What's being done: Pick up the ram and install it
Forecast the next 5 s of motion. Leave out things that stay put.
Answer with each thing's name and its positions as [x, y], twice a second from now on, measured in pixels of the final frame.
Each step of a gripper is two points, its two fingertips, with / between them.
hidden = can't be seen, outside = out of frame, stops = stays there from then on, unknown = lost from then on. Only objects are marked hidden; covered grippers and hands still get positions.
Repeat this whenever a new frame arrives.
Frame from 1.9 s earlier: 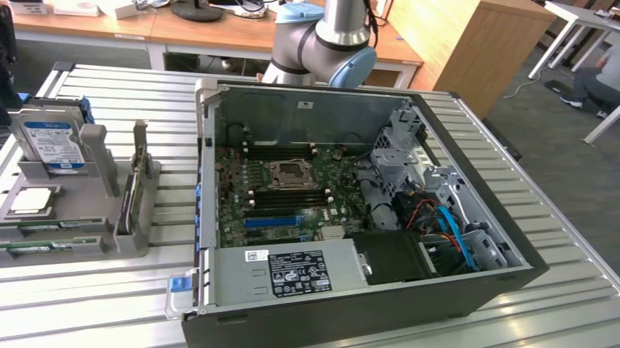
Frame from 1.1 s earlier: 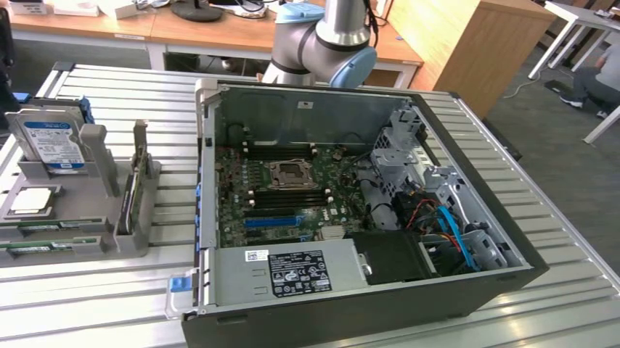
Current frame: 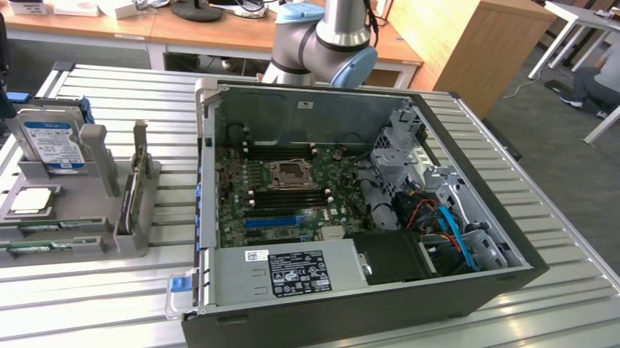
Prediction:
black robot gripper: [0, 133]/[11, 117] [0, 133]/[11, 117] [0, 134]/[11, 118] [1, 137]/[12, 120] [3, 141]/[14, 124] [5, 145]/[17, 127] [7, 148]/[18, 130] [8, 150]/[20, 132] [9, 153]/[21, 134] [11, 155]/[22, 137] [12, 157]/[23, 139]

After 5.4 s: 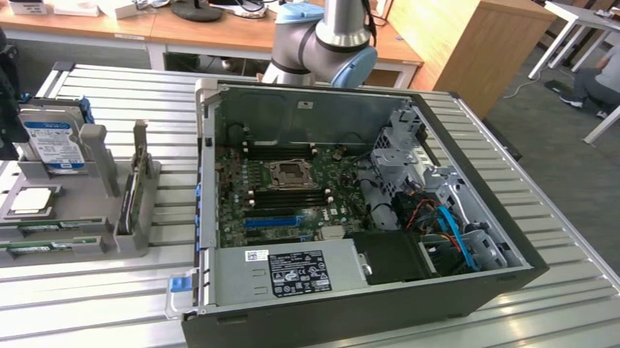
black robot gripper: [14, 159]/[24, 141] [15, 160]/[25, 143] [16, 163]/[27, 145] [17, 165]/[28, 147] [18, 167]/[29, 150] [20, 170]/[30, 152] [21, 172]/[32, 154] [22, 174]/[33, 156] [24, 177]/[35, 158] [26, 179]/[37, 160] [27, 181]/[38, 163]

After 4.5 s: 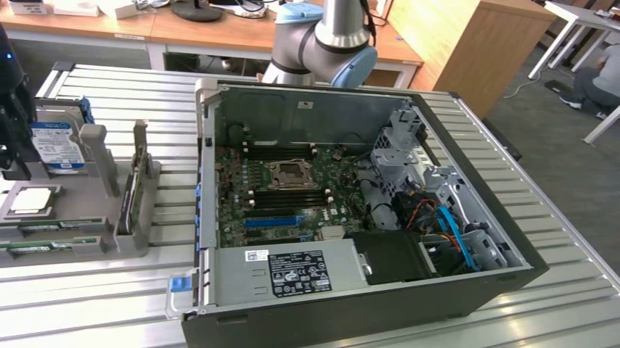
black robot gripper: [26, 179]/[37, 160] [27, 181]/[38, 163] [28, 183]/[39, 165] [30, 186]/[40, 168] [31, 188]/[42, 170] [32, 190]/[43, 172] [33, 192]/[44, 174] [34, 194]/[45, 176] [36, 196]/[46, 178] stops

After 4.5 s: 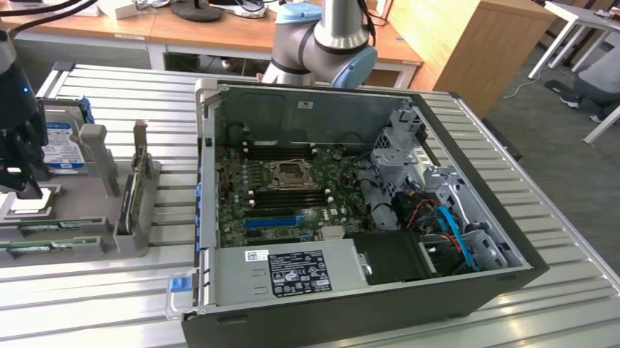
black robot gripper: [37, 198]/[46, 180] [38, 200]/[48, 182] [39, 202]/[49, 184] [40, 203]/[50, 186] [41, 205]/[50, 187] [41, 207]/[51, 189] [42, 209]/[51, 191] [42, 210]/[51, 191] [42, 211]/[51, 192] stops

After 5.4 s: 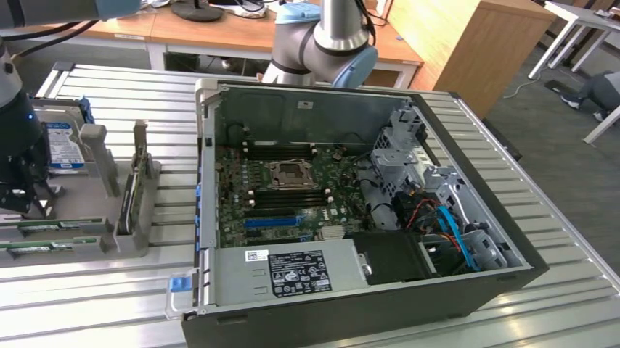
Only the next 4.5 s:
black robot gripper: [40, 217]/[49, 198] [39, 219]/[48, 201] [38, 223]/[47, 204] [37, 225]/[45, 207] [36, 226]/[45, 208] stops

